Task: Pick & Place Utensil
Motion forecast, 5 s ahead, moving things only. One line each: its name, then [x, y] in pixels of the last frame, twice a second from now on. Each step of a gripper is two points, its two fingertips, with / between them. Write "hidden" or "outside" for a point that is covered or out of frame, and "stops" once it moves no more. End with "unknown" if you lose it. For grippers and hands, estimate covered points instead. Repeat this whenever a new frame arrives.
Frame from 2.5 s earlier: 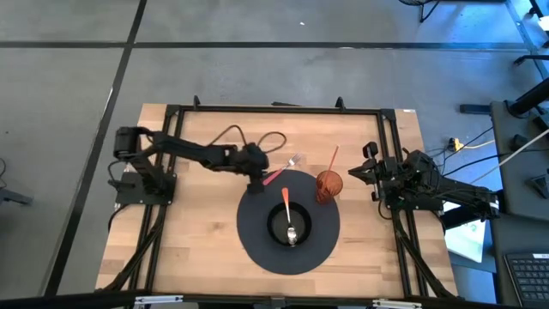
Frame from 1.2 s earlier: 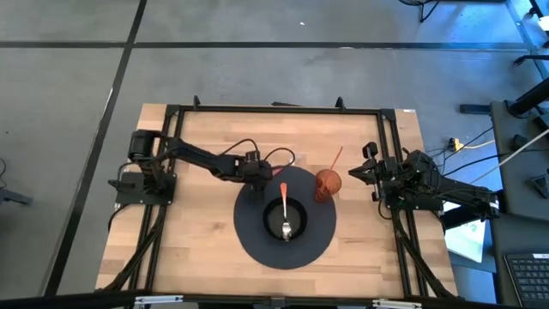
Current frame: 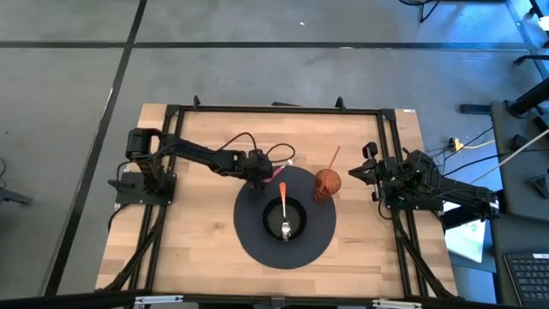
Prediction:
pink-handled fork: [276, 173] [278, 170] [280, 169] [280, 169] [280, 169] [280, 169] [280, 169] [278, 163] [275, 156] stops
robot's left gripper: [268, 172]/[268, 182] [273, 171]/[273, 182] [276, 157]/[277, 167] [283, 149]/[283, 156] [279, 136]/[279, 139] [280, 161]/[280, 161] [279, 173]/[279, 173] [276, 174]/[276, 174] [270, 157]/[270, 157] [274, 146]/[274, 146] [277, 145]/[277, 146]

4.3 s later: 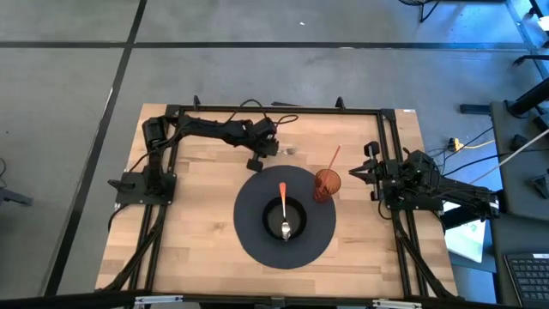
pink-handled fork: [274, 152] [274, 152] [274, 152] [275, 152] [276, 151] [271, 147] [267, 149] [271, 191] [277, 214] stops
robot's left gripper: [271, 153]/[271, 153] [274, 144]/[274, 144] [275, 146]/[275, 151] [276, 145]/[276, 154] [275, 147]/[275, 154] [274, 149]/[274, 150] [268, 141]/[268, 143] [266, 188]/[266, 189] [273, 202]/[273, 204] [275, 206]/[274, 208] [277, 204]/[274, 211]

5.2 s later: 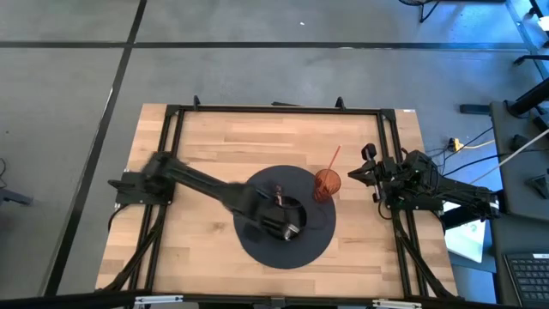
robot's left gripper: [273, 205]/[270, 212] [246, 173]/[246, 173] [217, 164]/[217, 164] [209, 166]/[209, 166] [216, 164]/[216, 164] stops

